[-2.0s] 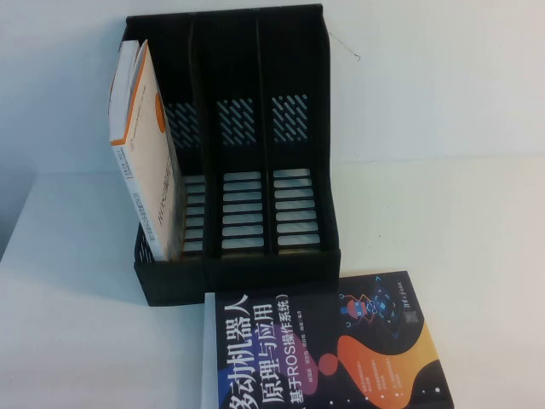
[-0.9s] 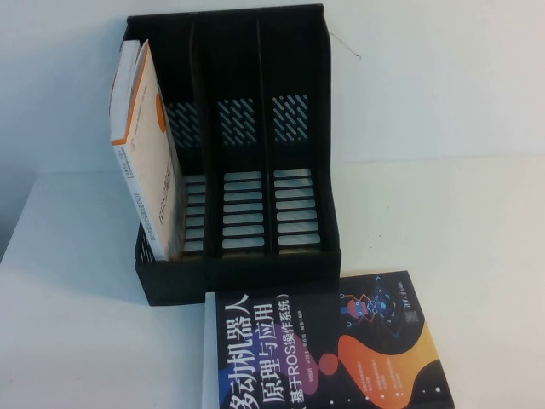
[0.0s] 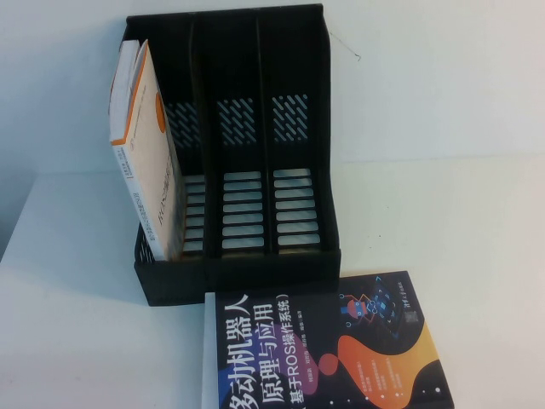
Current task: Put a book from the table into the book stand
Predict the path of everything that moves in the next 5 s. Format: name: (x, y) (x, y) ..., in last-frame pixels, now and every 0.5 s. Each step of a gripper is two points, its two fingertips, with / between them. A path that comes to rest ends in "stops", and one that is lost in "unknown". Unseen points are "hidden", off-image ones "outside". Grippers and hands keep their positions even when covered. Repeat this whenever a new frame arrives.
robot's left gripper: outside outside outside outside outside outside outside outside outside (52, 338)/(53, 338) (140, 363)/(140, 363)
robot's right gripper: outside outside outside outside outside outside outside outside outside (543, 312)/(543, 312) (462, 343)/(462, 343)

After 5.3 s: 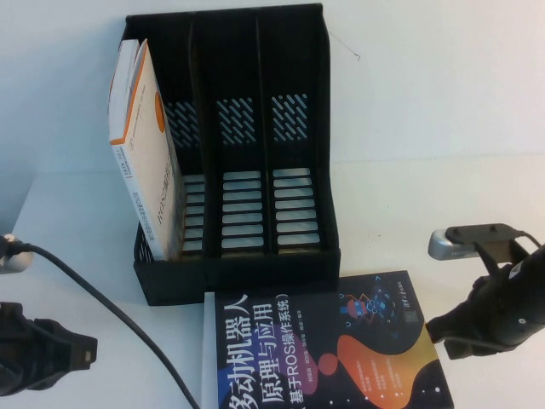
dark robotics book with orange pattern: (324, 348) (291, 345) (272, 347) (272, 347) (272, 347) (274, 347) (272, 338) (254, 293) (235, 247) (216, 203) (195, 163)
robot's left gripper: (121, 335)/(121, 335) (121, 326)/(122, 326) (171, 277)/(171, 277) (157, 299)/(177, 284) (157, 346)/(182, 327) (206, 360)/(224, 340) (225, 358)/(231, 351) (225, 337)/(230, 332) (207, 312)/(213, 310) (143, 137)/(151, 135) (59, 13)/(71, 9)
robot's right gripper: (447, 352)/(447, 352) (381, 341)/(381, 341) (418, 335)/(418, 335) (516, 258)/(516, 258) outside outside outside outside outside outside outside

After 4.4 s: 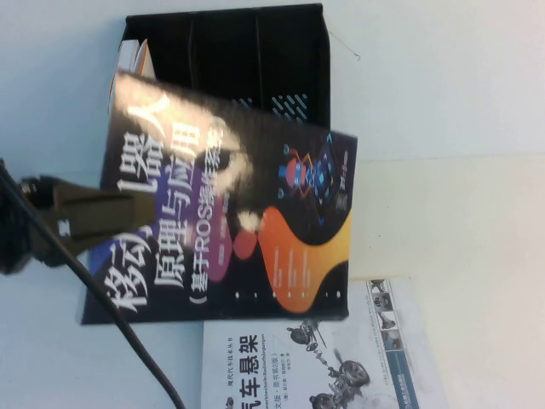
dark robotics book with orange pattern: (221, 211) (200, 171) (179, 131) (155, 105) (156, 100) (183, 120) (199, 140) (200, 149) (199, 160) (199, 170) (201, 171)
robot's left gripper: (168, 185)/(175, 185) (48, 15)/(59, 12) (112, 10)/(121, 6) (143, 29)/(153, 27) (141, 14)/(151, 11) (200, 37)/(209, 35) (214, 70)/(223, 69) (207, 36)/(242, 28) (217, 40)/(219, 40) (175, 85)/(175, 85) (214, 107)/(214, 107)
robot's right gripper: outside outside outside outside outside outside outside outside (543, 265)/(543, 265) (498, 262)/(498, 262) (498, 263)/(498, 263)

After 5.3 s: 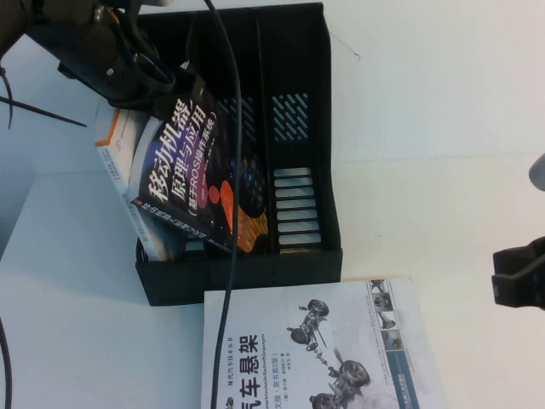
dark robotics book with orange pattern: (201, 167) (198, 166) (200, 166) (216, 157) (229, 152) (243, 148) (244, 147) (225, 152) stops
robot's left gripper: (213, 85)/(213, 85) (191, 43)/(191, 43) (204, 81)/(204, 81) (244, 61)/(244, 61) (296, 42)/(296, 42) (326, 30)/(326, 30) outside (171, 44)/(171, 44) (133, 151)/(134, 151) outside outside
robot's right gripper: (498, 264)/(498, 264) (497, 262)/(497, 262) (497, 263)/(497, 263) (499, 262)/(499, 262) (498, 259)/(498, 259) (497, 255)/(497, 255) outside outside outside outside outside

